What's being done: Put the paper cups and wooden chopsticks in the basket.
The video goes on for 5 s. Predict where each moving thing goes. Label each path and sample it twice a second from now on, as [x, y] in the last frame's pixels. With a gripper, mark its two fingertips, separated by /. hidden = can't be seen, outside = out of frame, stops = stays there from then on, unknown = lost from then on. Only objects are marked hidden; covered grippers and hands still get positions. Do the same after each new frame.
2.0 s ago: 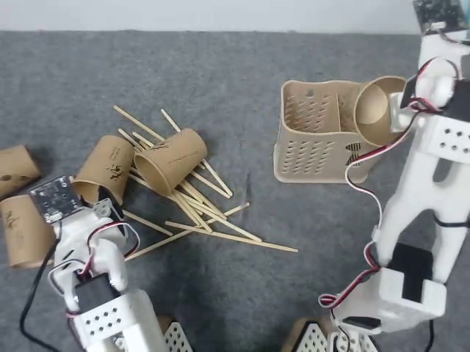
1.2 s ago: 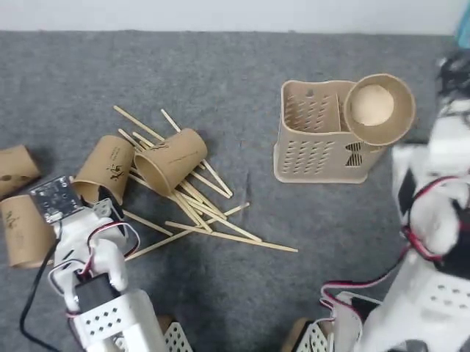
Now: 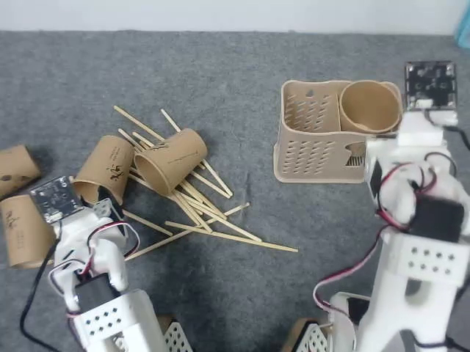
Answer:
brown paper cup: [104, 171] [104, 171] [104, 171] [104, 171] [106, 168] [112, 162] [99, 155] [78, 128] [114, 83] [234, 48] [321, 52]
left gripper: [82, 197]/[103, 188] [53, 205]/[72, 191] [66, 200]/[88, 185] [84, 189]/[105, 175] [92, 180]/[110, 168] [105, 168]/[119, 159] [96, 155]/[107, 149] [82, 130]/[93, 126] [119, 96]/[129, 96] [235, 72]/[244, 77] [329, 75]/[336, 82]
right gripper: [382, 137]/[399, 137] [369, 180]/[383, 178] [357, 197]/[369, 196] [354, 205]/[366, 205] [354, 205]/[365, 205] [353, 206]/[365, 205] [352, 206]/[364, 205] [352, 206]/[364, 205] [352, 206]/[364, 205] [367, 205]/[378, 205] [387, 202]/[397, 204]

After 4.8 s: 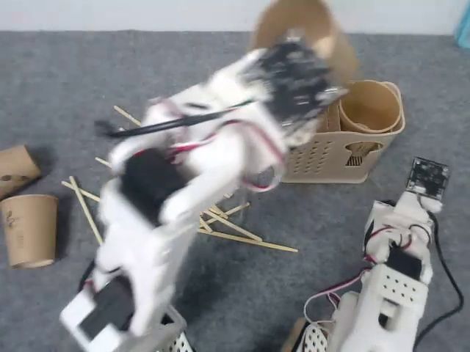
brown paper cup: [307, 43] [343, 64] [366, 84] [368, 100] [369, 110] stops
brown paper cup: hidden hidden [170, 161] [170, 161] [170, 161] [170, 161] [170, 161] [173, 159] [184, 152] [195, 154] [193, 150]
left gripper: [317, 67]/[325, 75] [348, 86]/[354, 92] [367, 94]/[374, 100] [370, 87]/[381, 95] [317, 86]/[332, 91] [181, 95]/[201, 89] [144, 138]/[165, 128] [162, 166]/[184, 157] [163, 151]/[184, 145] [168, 157]/[189, 152] [176, 164]/[206, 159]
right gripper: [388, 202]/[398, 205] [386, 201]/[397, 203] [385, 199]/[395, 201] [384, 198]/[394, 200] [381, 197]/[391, 199] [377, 197]/[387, 198] [375, 196]/[385, 197] [374, 196]/[384, 198] stops

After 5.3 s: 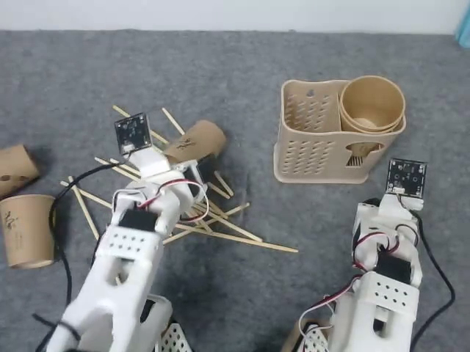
brown paper cup: [194, 150] [194, 150] [156, 147] [174, 108] [251, 71] [335, 56] [362, 67] [367, 86] [371, 99] [372, 104] [371, 106]
left gripper: [180, 163]/[212, 155] [182, 147]/[205, 142] [170, 153]/[179, 153] [195, 122]/[203, 124] [276, 97]/[283, 102] [352, 84]/[359, 91] [373, 91]/[379, 97] [376, 104]/[382, 110] [382, 105]/[392, 113] [349, 72]/[364, 81] [181, 48]/[198, 49]

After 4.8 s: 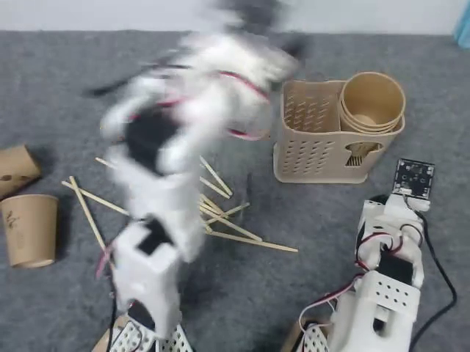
brown paper cup: [29, 230] [29, 230] [29, 230] [29, 241] [28, 260] [22, 284] [11, 311] [9, 327] [9, 334] [19, 338] hidden
left gripper: [290, 38]/[304, 43] [18, 62]/[38, 59] [11, 126]/[32, 117] [18, 171]/[40, 163] [25, 218]/[47, 210] [18, 257]/[33, 244] [0, 273]/[6, 253] outside outside outside outside

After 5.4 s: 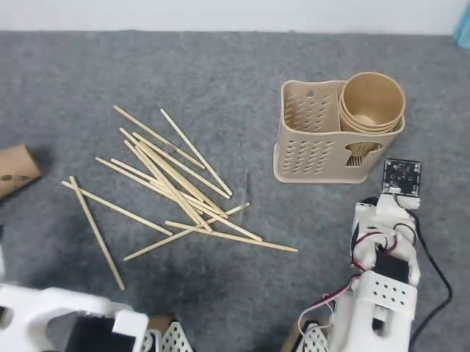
brown paper cup: hidden hidden hidden hidden hidden hidden [2, 312] [5, 278] [27, 247] [26, 240] [25, 234]
left gripper: outside outside outside outside outside outside outside outside [4, 246]/[12, 242] [4, 239]/[11, 236] [3, 233]/[11, 229]
right gripper: [369, 198]/[379, 199] [368, 197]/[378, 199] [367, 197]/[377, 198] [366, 197]/[377, 198] [366, 197]/[377, 198] [366, 199]/[377, 200] [368, 204]/[378, 205] [389, 191]/[397, 192] [437, 128]/[445, 128] [420, 111]/[428, 111] [403, 95]/[410, 95]

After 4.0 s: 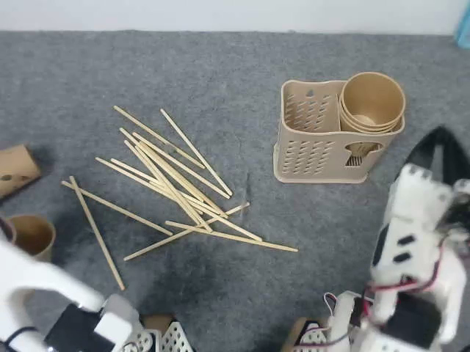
brown paper cup: [27, 247] [26, 240] [25, 234] [24, 227] [27, 224] [40, 212] [106, 148] [172, 85] [250, 36] [367, 43] [372, 70]
left gripper: [4, 246]/[12, 242] [4, 239]/[11, 236] [3, 233]/[11, 229] [4, 227]/[11, 224] [6, 224]/[13, 221] [18, 213]/[26, 209] [79, 155]/[87, 152] [141, 96]/[149, 94] [215, 51]/[224, 50] [335, 57]/[343, 57] [342, 81]/[350, 81]
right gripper: [437, 128]/[445, 128] [420, 111]/[428, 111] [403, 95]/[410, 95] [386, 86]/[393, 86] [370, 108]/[376, 108] [366, 120]/[373, 120] [373, 159]/[380, 160] [380, 199]/[387, 200] [384, 230]/[391, 232] [379, 227]/[386, 229] [379, 227]/[386, 229]

